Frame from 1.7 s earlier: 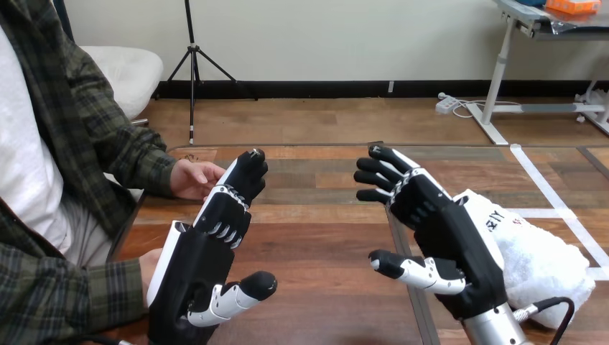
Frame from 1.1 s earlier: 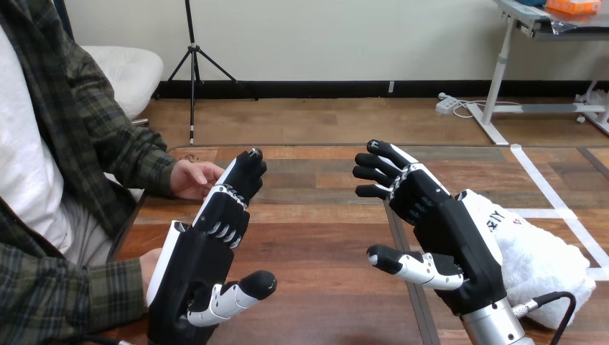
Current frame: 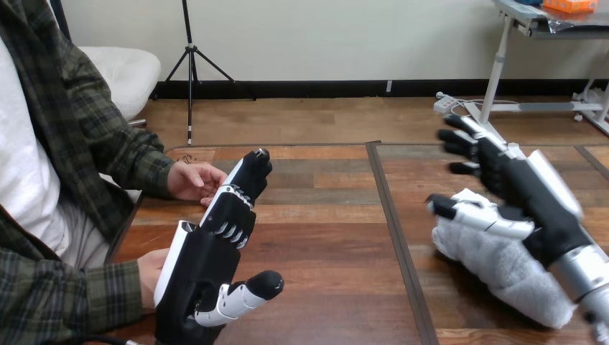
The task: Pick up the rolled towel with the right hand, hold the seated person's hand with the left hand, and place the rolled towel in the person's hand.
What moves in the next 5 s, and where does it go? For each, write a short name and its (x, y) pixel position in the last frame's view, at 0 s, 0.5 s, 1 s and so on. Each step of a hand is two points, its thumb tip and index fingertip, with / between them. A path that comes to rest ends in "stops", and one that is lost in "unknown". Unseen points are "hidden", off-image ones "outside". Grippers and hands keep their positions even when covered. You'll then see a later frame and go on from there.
rolled white towel: (512, 256) (512, 256) (512, 256) (512, 256) (512, 256) (511, 256) (507, 255) (503, 254) (502, 252) (500, 250) (495, 247)
left robot hand: (280, 281)/(263, 152) (285, 279)/(265, 150) (290, 279)/(268, 149) (292, 280)/(268, 148) (289, 283)/(264, 147) (287, 287)/(260, 146) (288, 290)/(259, 145) (290, 294)/(258, 143) (287, 298)/(255, 143) (286, 300)/(253, 143) (291, 306)/(259, 144)
right robot hand: (429, 202)/(446, 118) (452, 195)/(471, 115) (470, 185)/(490, 105) (476, 184)/(496, 106) (478, 206)/(498, 135) (477, 225)/(499, 162) (470, 236)/(499, 181) (462, 247)/(499, 199) (459, 245)/(502, 202) (455, 242)/(502, 200) (448, 242)/(498, 198)

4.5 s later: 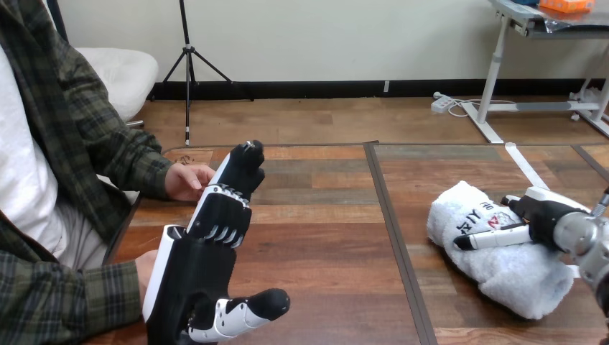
rolled white towel: (500, 250) (495, 247) (489, 242) (486, 243) (482, 244) (478, 240) (474, 235) (461, 223) (442, 205) (425, 193) (412, 189)
left robot hand: (286, 300)/(253, 143) (291, 306)/(259, 144) (286, 304)/(253, 141) (287, 304)/(254, 141) (288, 303)/(254, 141) (286, 301)/(254, 142) (282, 298)/(253, 143) (283, 298)/(252, 147) (286, 298)/(249, 152) (279, 298)/(240, 159) (257, 296)/(221, 169)
right robot hand: (455, 242)/(502, 200) (448, 242)/(498, 198) (442, 241)/(487, 195) (441, 245)/(482, 195) (441, 250)/(477, 194) (437, 242)/(476, 192) (432, 230)/(476, 190) (422, 215)/(469, 179) (409, 197)/(457, 163) (397, 185)/(447, 152) (387, 183)/(438, 148)

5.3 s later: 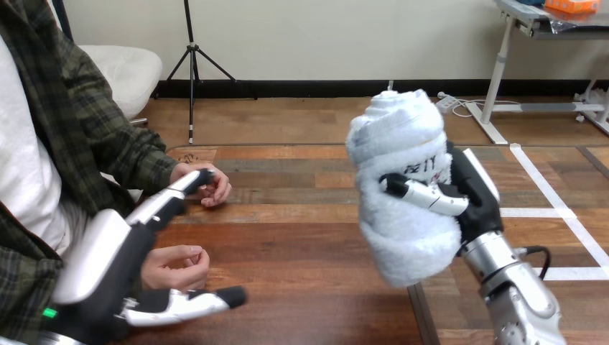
rolled white towel: (404, 187) (403, 183) (405, 178) (417, 173) (429, 168) (446, 161) (463, 156) (501, 134) (522, 125) (534, 131) (540, 136)
left robot hand: (244, 295)/(210, 174) (206, 288)/(180, 167) (173, 285)/(156, 165) (164, 297)/(154, 186) (154, 310)/(152, 206) (147, 329)/(149, 234) (141, 341)/(148, 252) (132, 339)/(145, 255) (128, 332)/(139, 258) (125, 329)/(132, 259) (125, 327)/(129, 255)
right robot hand: (382, 182)/(433, 146) (381, 180)/(433, 141) (382, 177)/(437, 136) (396, 173)/(452, 134) (409, 169)/(468, 132) (427, 160)/(485, 128) (443, 161)/(505, 121) (485, 149)/(555, 109) (519, 147)/(585, 105) (540, 152)/(600, 109) (554, 156)/(607, 114)
human hand on the left: (200, 250)/(207, 254) (200, 249)/(207, 254) (201, 249)/(207, 253) (200, 249)/(207, 253) (200, 249)/(207, 253) (199, 248)/(206, 252) (201, 249)/(207, 252) (199, 247)/(206, 251) (208, 247)/(215, 249) (215, 242)/(222, 243) (215, 234)/(222, 235)

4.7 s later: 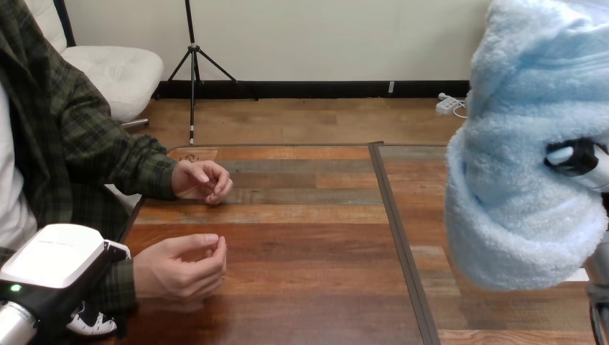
rolled white towel: (538, 135) (542, 136) (521, 142) (500, 148) (432, 176) (381, 198) (356, 202) (344, 200) (343, 201) (342, 203) (338, 205)
left robot hand: (125, 328)/(129, 259) (125, 327)/(129, 252) (133, 318)/(134, 243) (142, 310)/(138, 233) (160, 294)/(149, 217) (181, 279)/(166, 202) (205, 274)/(187, 194) (226, 267)/(207, 185) (239, 266)/(217, 183) (252, 265)/(228, 182) (262, 262)/(234, 178)
right robot hand: (546, 155)/(604, 112) (559, 157)/(608, 114) (519, 169)/(582, 122) (479, 181)/(556, 129) (410, 198)/(477, 143) (359, 212)/(417, 148) (334, 217)/(385, 141) (321, 218)/(370, 135) (321, 219)/(366, 137) (322, 221)/(361, 139) (319, 223)/(356, 141)
human hand on the left: (217, 238)/(224, 239) (214, 231)/(221, 232) (212, 220)/(219, 221) (209, 209)/(218, 210) (215, 190)/(234, 198) (226, 172)/(264, 203) (246, 164)/(284, 227) (268, 146)/(306, 207) (273, 144)/(325, 182) (278, 143)/(344, 158) (277, 140)/(342, 149)

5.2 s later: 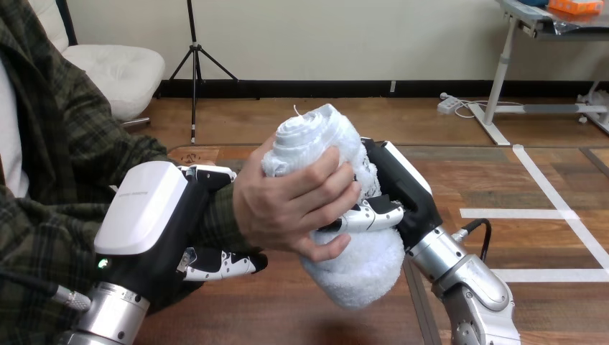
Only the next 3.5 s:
rolled white towel: (335, 206) (332, 207) (332, 207) (329, 203) (320, 189) (312, 174) (301, 180) (294, 187)
left robot hand: (265, 260)/(236, 176) (267, 260)/(238, 175) (267, 260)/(238, 175) (266, 257)/(235, 170) (272, 253)/(228, 152) (275, 246)/(224, 121) (265, 241)/(215, 106) (257, 238)/(208, 99)
right robot hand: (316, 225)/(353, 142) (314, 226)/(350, 143) (314, 226)/(350, 143) (313, 221)/(345, 141) (316, 198)/(332, 125) (336, 157)/(317, 84) (368, 135)/(349, 66) (389, 124)/(375, 58)
human hand on the left: (275, 138)/(335, 151) (273, 136)/(330, 152) (272, 136)/(329, 152) (269, 134)/(324, 147) (255, 122)/(308, 133) (234, 117)/(291, 117) (233, 129)/(290, 134) (235, 138)/(291, 150)

